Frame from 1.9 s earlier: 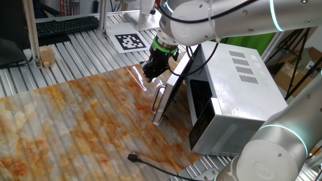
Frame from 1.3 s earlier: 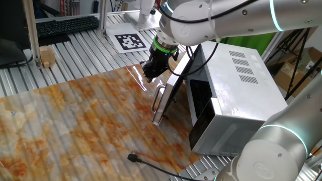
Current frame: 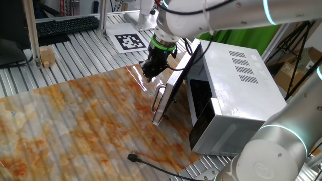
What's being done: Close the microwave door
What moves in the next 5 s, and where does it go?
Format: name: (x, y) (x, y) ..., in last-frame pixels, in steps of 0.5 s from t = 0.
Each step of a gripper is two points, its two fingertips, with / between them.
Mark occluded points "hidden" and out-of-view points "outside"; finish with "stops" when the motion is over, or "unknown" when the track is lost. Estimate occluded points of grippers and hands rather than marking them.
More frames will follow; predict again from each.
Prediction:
gripper: (147, 81)/(147, 81) (146, 80)/(146, 80) (143, 77)/(143, 77) (143, 76)/(143, 76) (147, 76)/(147, 76) (148, 80)/(148, 80) (152, 82)/(152, 82) (156, 83)/(156, 83) (160, 84)/(160, 84) stops

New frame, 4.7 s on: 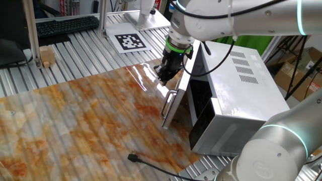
microwave door with handle: (181, 84) (181, 84) (181, 84) (181, 84) (181, 84) (182, 85) (184, 85) (186, 85) (190, 87) (193, 87) (195, 87)
gripper: (162, 84)/(162, 84) (162, 84)/(162, 84) (161, 84)/(161, 84) (162, 84)/(162, 84) (162, 84)/(162, 84) (163, 85)/(163, 85) (168, 87)/(168, 87) (175, 88)/(175, 88) (180, 90)/(180, 90) (186, 90)/(186, 90) (189, 89)/(189, 89)

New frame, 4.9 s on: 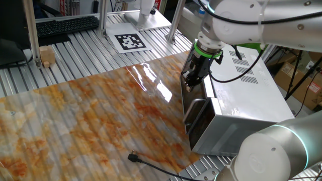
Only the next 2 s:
gripper: (189, 89)/(189, 89) (191, 90)/(191, 90) (188, 88)/(188, 88) (181, 89)/(181, 89) (176, 90)/(176, 90)

